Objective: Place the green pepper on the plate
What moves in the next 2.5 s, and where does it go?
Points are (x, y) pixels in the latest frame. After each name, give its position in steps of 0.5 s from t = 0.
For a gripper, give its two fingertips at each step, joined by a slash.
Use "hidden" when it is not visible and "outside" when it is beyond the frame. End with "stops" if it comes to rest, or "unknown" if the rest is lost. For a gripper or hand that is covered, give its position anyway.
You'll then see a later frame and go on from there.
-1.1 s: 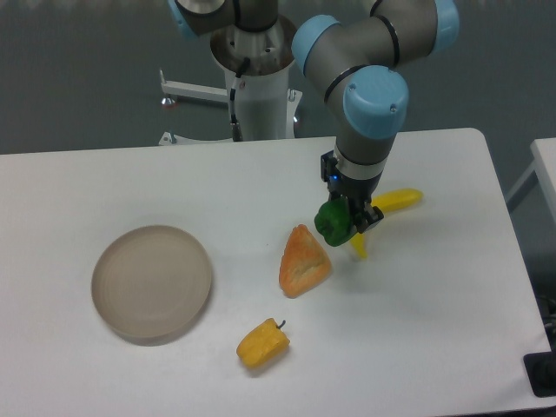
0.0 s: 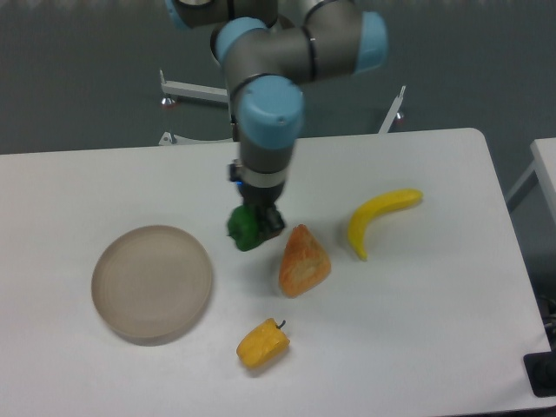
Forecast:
green pepper: (248, 227) (185, 244) (153, 265) (148, 269) stops
gripper: (255, 225)/(251, 217) (182, 242)/(178, 234) (157, 277)/(146, 254) (182, 281)/(161, 243) (293, 246)/(266, 209) (357, 216)/(335, 177)

